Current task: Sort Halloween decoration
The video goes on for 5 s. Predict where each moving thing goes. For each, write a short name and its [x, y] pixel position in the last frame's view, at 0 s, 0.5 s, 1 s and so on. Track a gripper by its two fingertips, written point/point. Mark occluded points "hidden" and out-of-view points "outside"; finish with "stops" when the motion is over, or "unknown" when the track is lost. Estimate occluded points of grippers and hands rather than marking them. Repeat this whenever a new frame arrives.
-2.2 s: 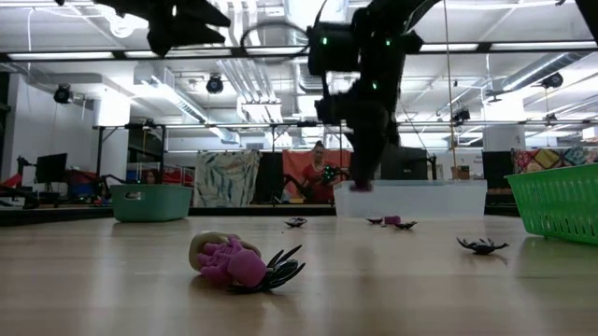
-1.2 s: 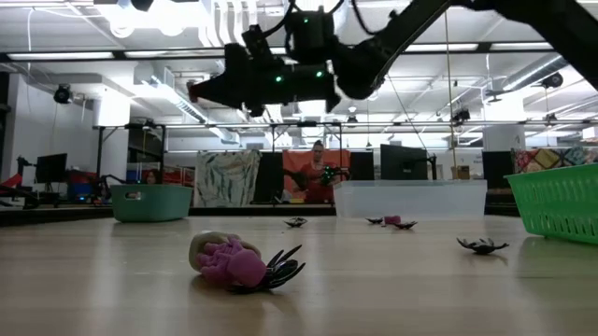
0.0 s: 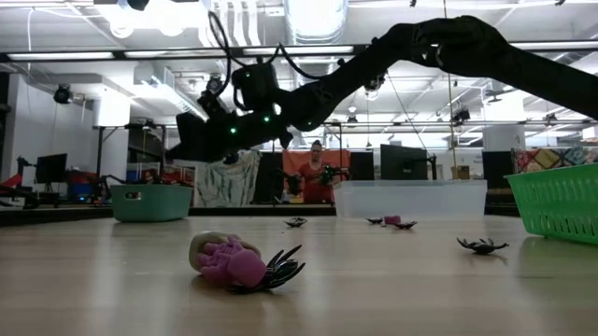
purple toy figure: [168, 156] [169, 165] [170, 173] hidden hidden hidden hidden hidden hidden hidden hidden
robot's left gripper: outside outside outside outside outside outside [228, 12]/outside [255, 63]/[258, 52] [269, 111]/[273, 107] [294, 163]/[295, 169] [300, 196]/[303, 201]
robot's right gripper: [169, 151]/[169, 151] [172, 164]/[172, 164] [173, 169]/[173, 169] [171, 168]/[175, 169] [173, 151]/[177, 152] [251, 89]/[253, 92] [390, 66]/[387, 71] [478, 56]/[472, 62] [543, 96]/[537, 100] [541, 106]/[535, 110] [528, 100]/[522, 105]

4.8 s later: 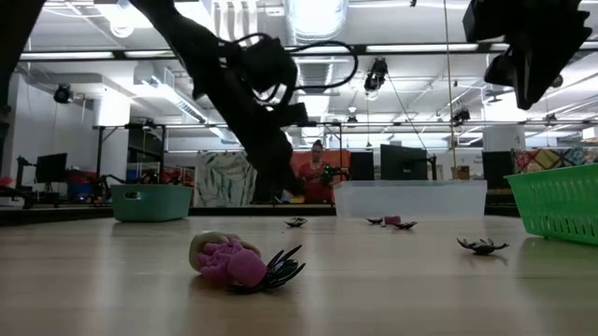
robot's left gripper: [295, 187]/[298, 193] [303, 201]/[307, 206] [296, 206]/[301, 210] [296, 216]/[302, 221] [293, 219]/[299, 224] [293, 217]/[296, 218] [291, 159]/[293, 159] [289, 190]/[296, 194] [291, 216]/[297, 221] [292, 218]/[295, 221] [291, 215]/[293, 217]
robot's right gripper: [533, 102]/[527, 107] [523, 98]/[517, 104] [505, 94]/[500, 99] [501, 93]/[495, 98] [499, 92]/[493, 97] [498, 91]/[492, 97] [496, 90]/[490, 95] [494, 89]/[489, 95] [490, 90]/[485, 96] stops

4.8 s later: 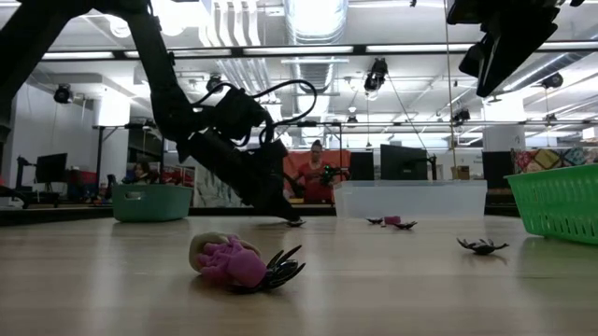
black plastic spider: [297, 219] [299, 192] [303, 209] [305, 219] [305, 219] [306, 219] [309, 213] [312, 202] [316, 191] [326, 162] [358, 132]
robot's left gripper: [292, 218]/[294, 220] [296, 193]/[298, 194] [300, 185]/[302, 186] [302, 197]/[307, 199] [304, 215]/[310, 219] [304, 218]/[308, 221] [304, 219]/[308, 221] [304, 213]/[308, 215] [308, 189]/[312, 190] [323, 165]/[327, 164] [356, 128]/[361, 126]

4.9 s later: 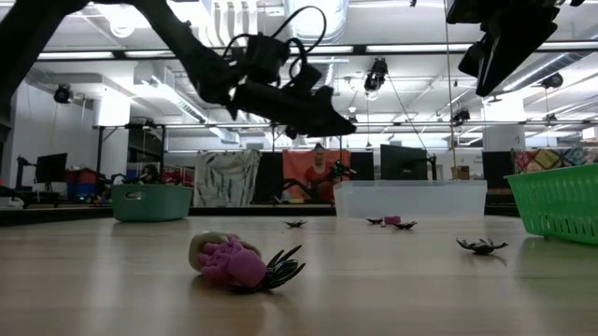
black plastic spider: [352, 129] [375, 145] [373, 161] hidden hidden hidden hidden hidden hidden hidden hidden
robot's left gripper: [348, 131]/[353, 129] [371, 147]/[377, 145] [365, 159]/[374, 158] [363, 129]/[372, 126] [328, 73]/[334, 60] [255, 63]/[255, 40] [132, 113]/[134, 95] outside outside outside outside
robot's right gripper: [487, 89]/[482, 94] [488, 89]/[482, 94] [486, 88]/[481, 93] [474, 87]/[472, 93] [462, 117]/[462, 122] [441, 136]/[440, 138] [439, 143]/[435, 145] [437, 142]/[434, 143] [427, 139]/[424, 141] stops

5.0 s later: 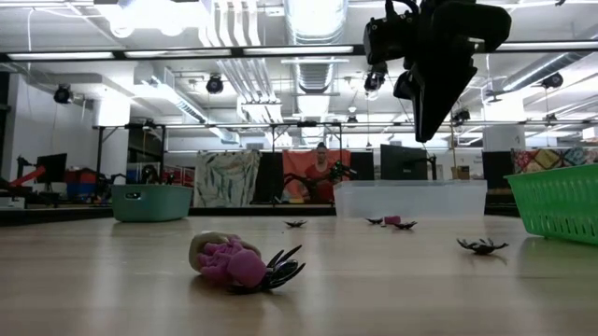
beige toy skull: hidden hidden hidden hidden hidden [15, 143] [136, 122] [288, 96] [439, 70] [528, 93] [549, 87]
robot's left gripper: outside outside outside outside outside outside [180, 102]/[172, 101] [315, 79]/[314, 78] [422, 82]/[426, 82] [505, 101]/[513, 102] [527, 97]/[536, 96]
robot's right gripper: [426, 139]/[422, 141] [425, 139]/[421, 141] [422, 138]/[419, 141] [421, 138]/[418, 140] [422, 138]/[418, 140] [424, 126]/[420, 129] [485, 60]/[475, 66] [565, 38]/[550, 47] outside/[590, 35] outside/[596, 6] outside/[595, 4]

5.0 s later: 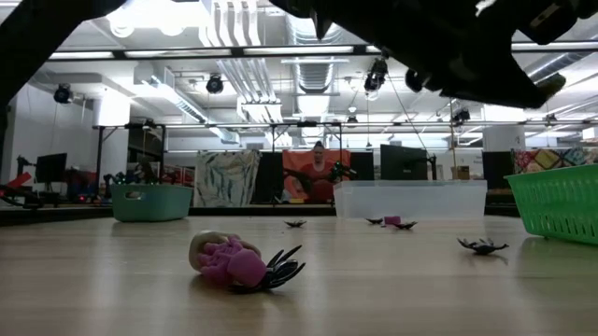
robot's left gripper: [527, 97]/[536, 96] [526, 105]/[546, 104] [410, 103]/[410, 103] [305, 78]/[302, 74] [246, 99]/[245, 96] [229, 118]/[228, 115] [232, 108]/[232, 106] [242, 84]/[243, 82] stops
robot's right gripper: outside/[595, 4] outside/[594, 3] [553, 20]/[540, 30] [490, 58]/[482, 63] [403, 80]/[400, 83] [339, 109]/[338, 110] [289, 136]/[289, 137] [295, 183]/[294, 182] [294, 200]/[292, 196] [288, 215]/[287, 209] [292, 236]/[291, 229]

